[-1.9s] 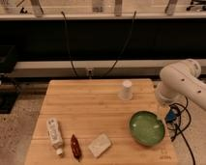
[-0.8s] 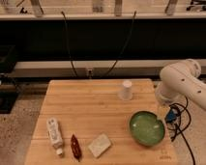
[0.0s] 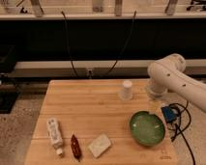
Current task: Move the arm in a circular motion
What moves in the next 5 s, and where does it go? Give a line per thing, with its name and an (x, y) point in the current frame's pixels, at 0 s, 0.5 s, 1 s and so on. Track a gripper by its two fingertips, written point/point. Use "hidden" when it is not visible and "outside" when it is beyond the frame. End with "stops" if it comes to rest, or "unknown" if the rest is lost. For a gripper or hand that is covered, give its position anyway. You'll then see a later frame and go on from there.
robot's right gripper: (151, 113)/(145, 91) (147, 112)/(141, 90) (142, 110)/(135, 89) (136, 108)/(130, 90) (132, 109)/(127, 89) (127, 109)/(122, 89) (125, 108)/(119, 88) (120, 106)/(114, 88) (118, 104)/(112, 89) (114, 104)/(109, 91) (111, 101)/(109, 97)

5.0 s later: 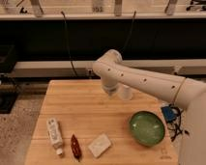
robot's right gripper: (111, 101)/(109, 97) (111, 101)/(111, 100) (113, 103)/(112, 102) (113, 104)/(113, 103) (116, 105)/(115, 103) (118, 104)/(117, 103) (119, 105)/(118, 104) (120, 106)/(119, 105) (122, 106)/(121, 105) (124, 106)/(123, 104) (124, 105)/(123, 104)

